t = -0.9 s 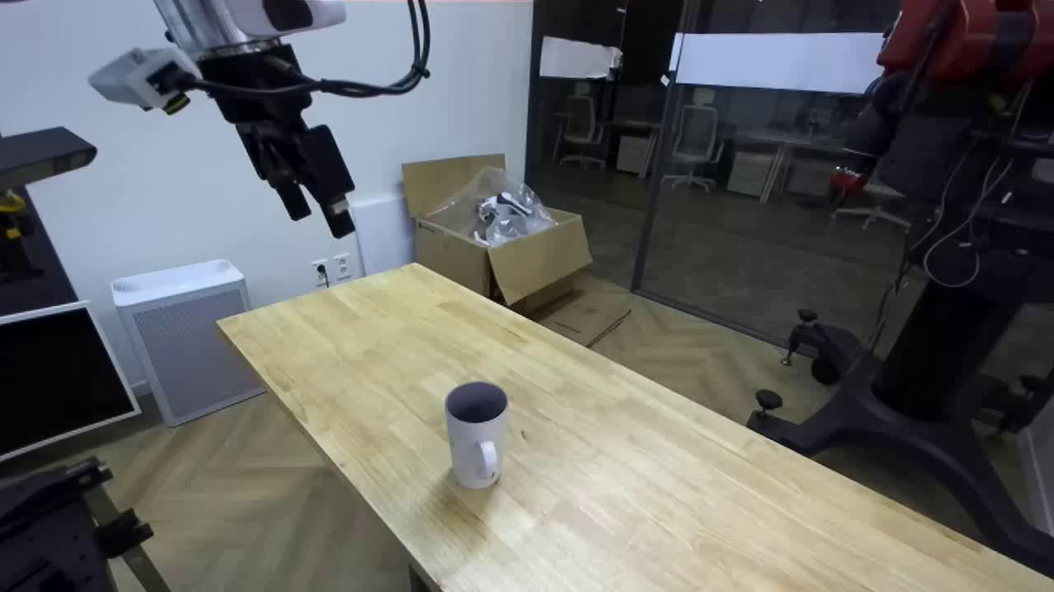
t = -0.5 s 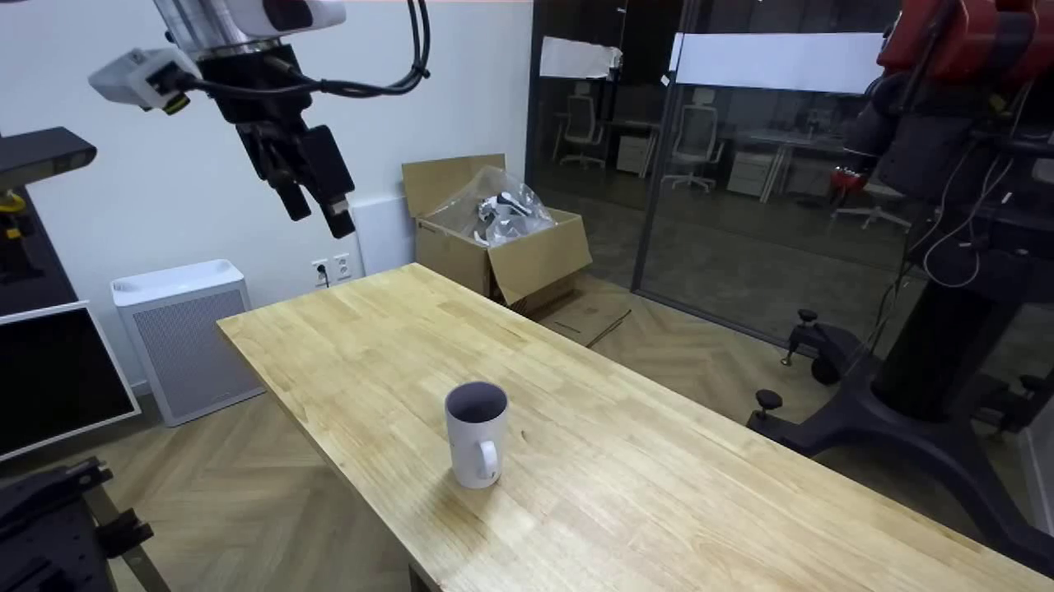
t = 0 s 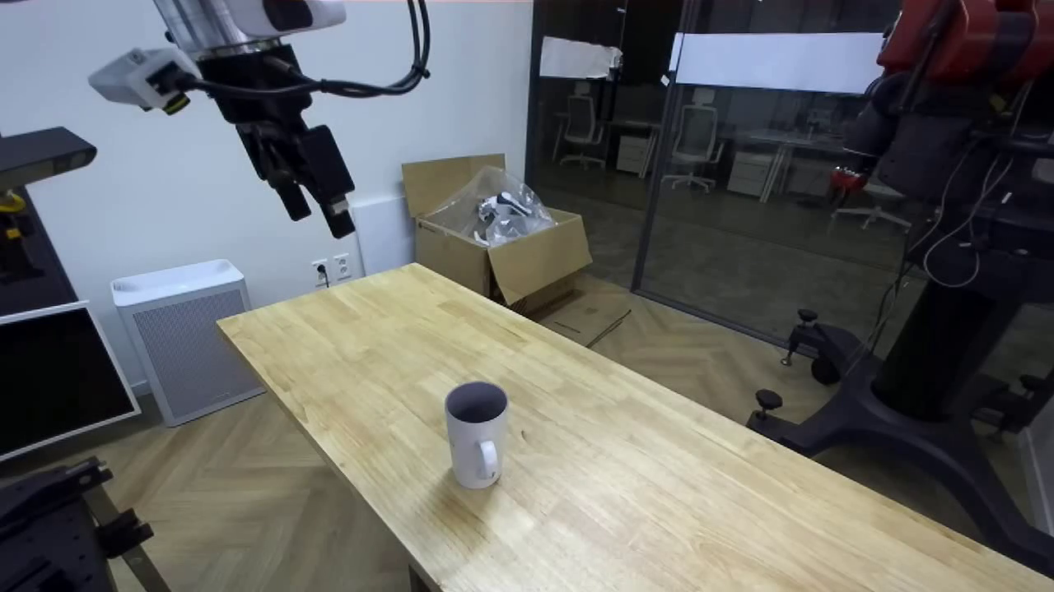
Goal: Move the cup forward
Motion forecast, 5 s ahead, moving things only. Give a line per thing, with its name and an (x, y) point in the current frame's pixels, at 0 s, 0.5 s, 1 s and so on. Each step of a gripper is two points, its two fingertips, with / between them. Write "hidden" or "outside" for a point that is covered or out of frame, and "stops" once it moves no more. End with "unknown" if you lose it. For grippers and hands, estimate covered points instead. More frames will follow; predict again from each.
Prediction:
white mug: (476, 434) (476, 434) (476, 434) (476, 434) (476, 434) (476, 434) (476, 434) (476, 434) (478, 433) (480, 431) (496, 426)
black robot gripper: (301, 215)/(344, 233) (338, 229)/(390, 255) (383, 261)/(437, 285) (429, 295)/(484, 316) (453, 322)/(509, 344) (422, 344)/(473, 370) (424, 367)/(477, 395) (425, 391)/(475, 418) (434, 403)/(469, 422) (447, 408)/(462, 416) (470, 403)/(478, 408)

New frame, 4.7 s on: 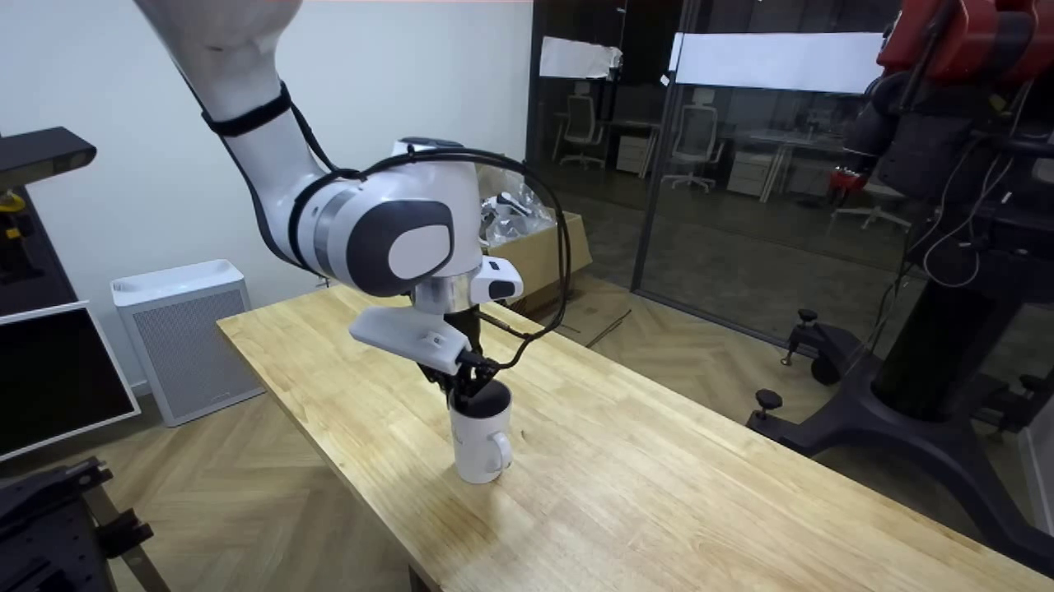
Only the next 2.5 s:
white mug: (481, 431) (504, 424) (527, 418) (552, 420) (578, 422) (591, 423)
black robot gripper: (451, 409)/(459, 414) (479, 400)/(488, 405) (508, 391)/(516, 396) (535, 392)/(542, 397) (562, 393)/(569, 398) (576, 393)/(583, 398)

